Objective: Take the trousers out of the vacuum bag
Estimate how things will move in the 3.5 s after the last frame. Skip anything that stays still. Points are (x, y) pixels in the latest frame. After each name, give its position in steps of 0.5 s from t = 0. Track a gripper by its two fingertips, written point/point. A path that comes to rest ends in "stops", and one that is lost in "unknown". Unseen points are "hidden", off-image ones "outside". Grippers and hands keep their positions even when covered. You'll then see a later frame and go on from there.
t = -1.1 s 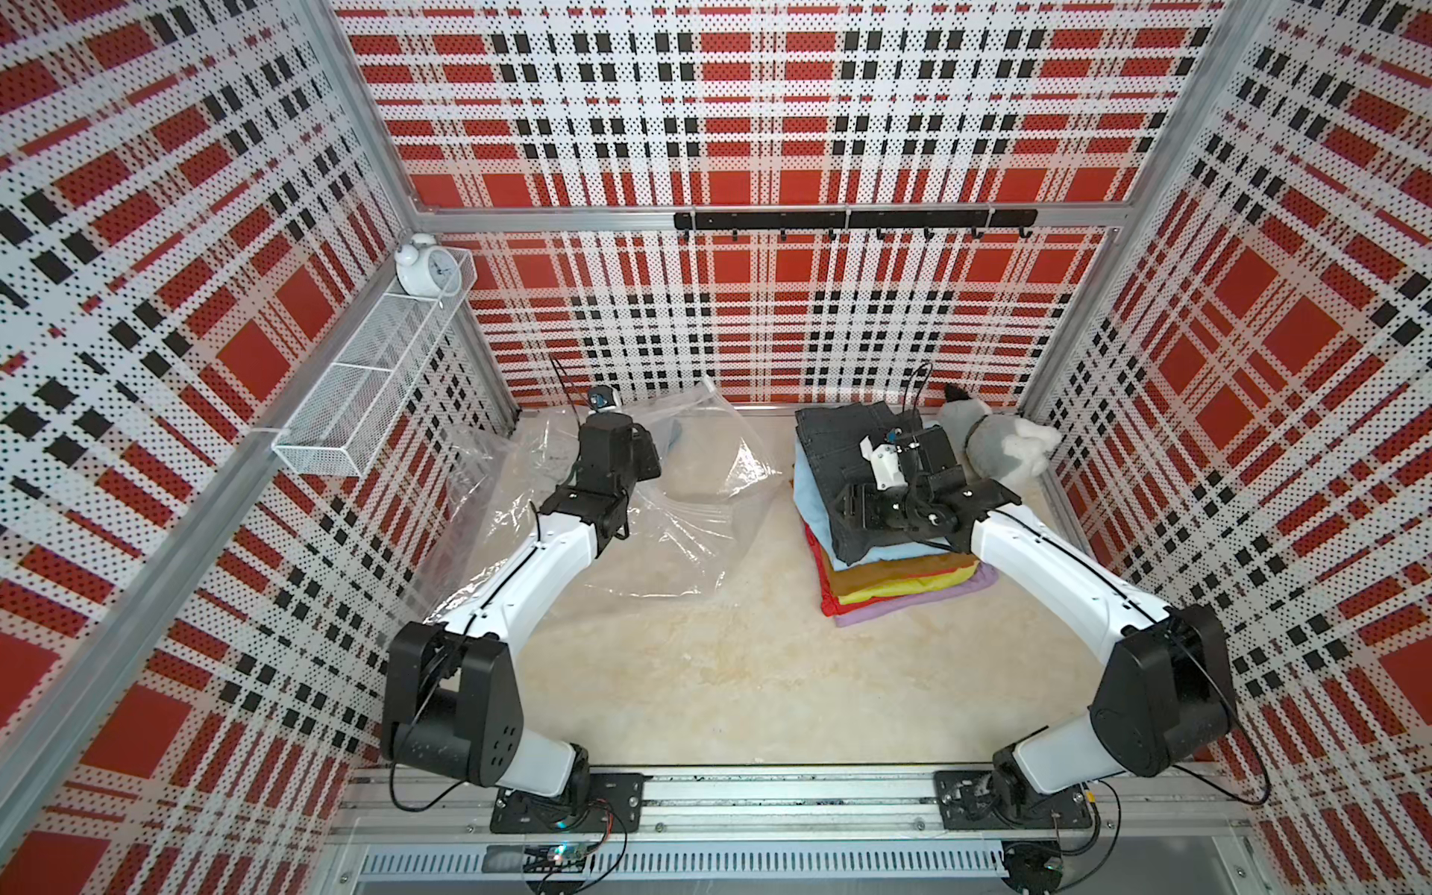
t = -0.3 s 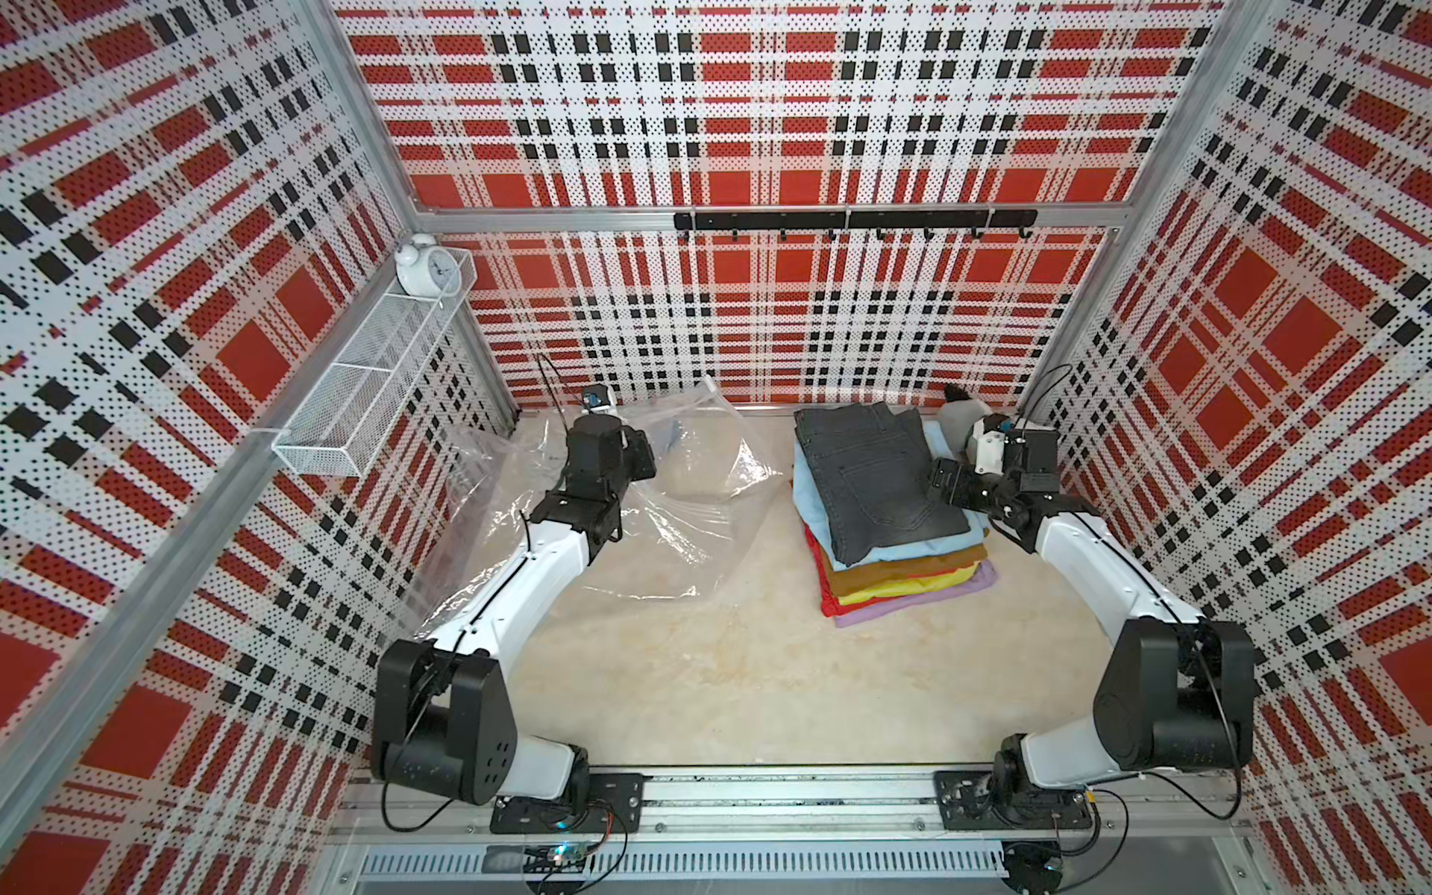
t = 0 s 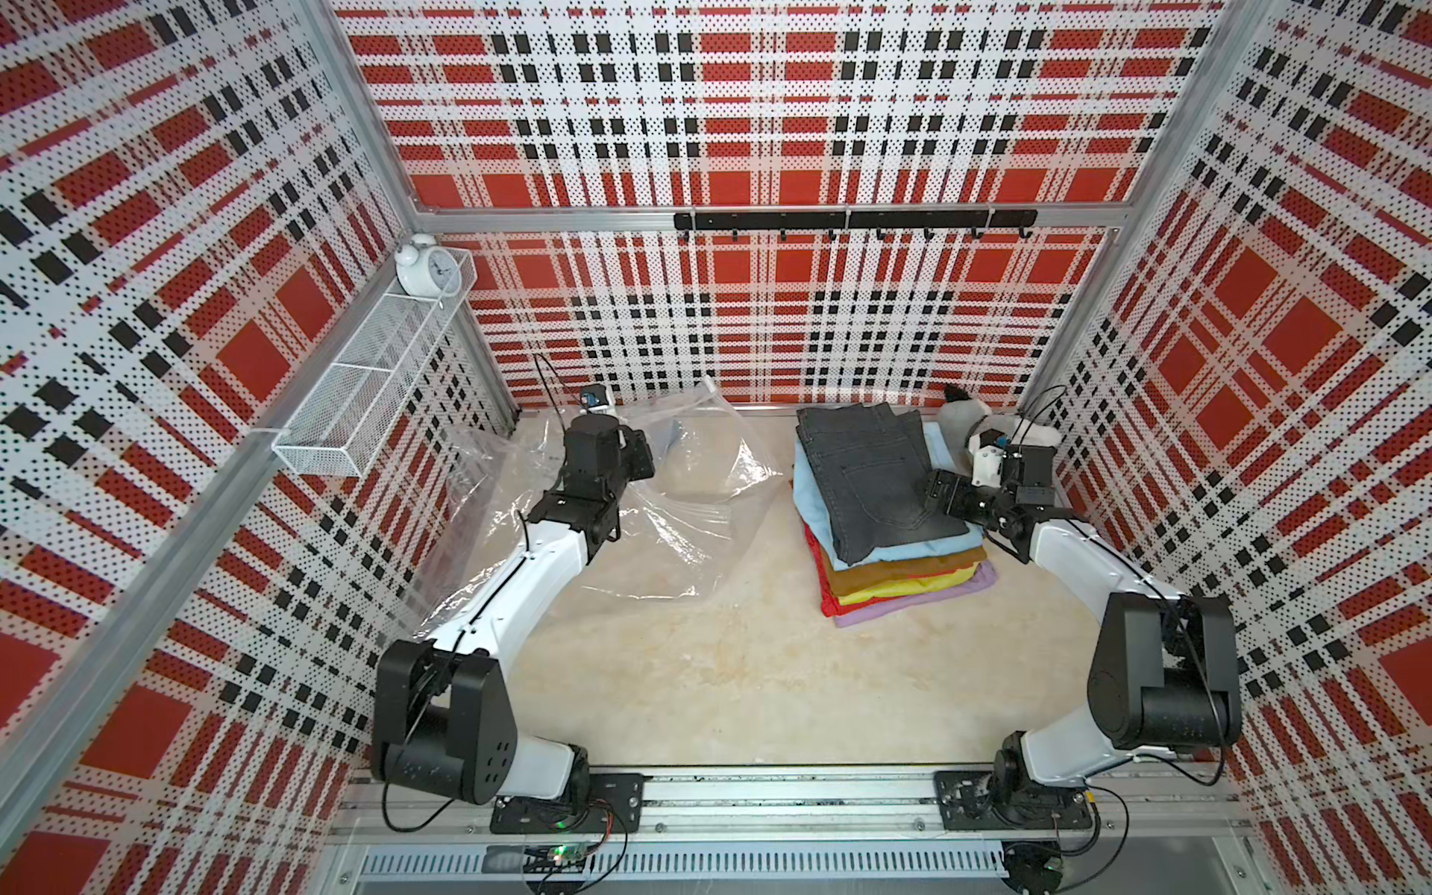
stack of folded colourful trousers: (886, 512) (875, 510) (839, 506) stops
robot's left gripper: (628, 436)/(630, 436) (625, 436)/(626, 435) (623, 435)/(625, 434) (635, 424)/(688, 423) (528, 388)/(587, 374) (549, 487)/(600, 473) (549, 509)/(602, 498) (554, 531)/(609, 523)
robot's right gripper: (916, 486)/(958, 498) (899, 487)/(936, 503) (868, 486)/(904, 505) (899, 461)/(944, 474) (926, 454)/(976, 461) (942, 474)/(995, 479) (942, 512)/(995, 516) (944, 526)/(998, 531)

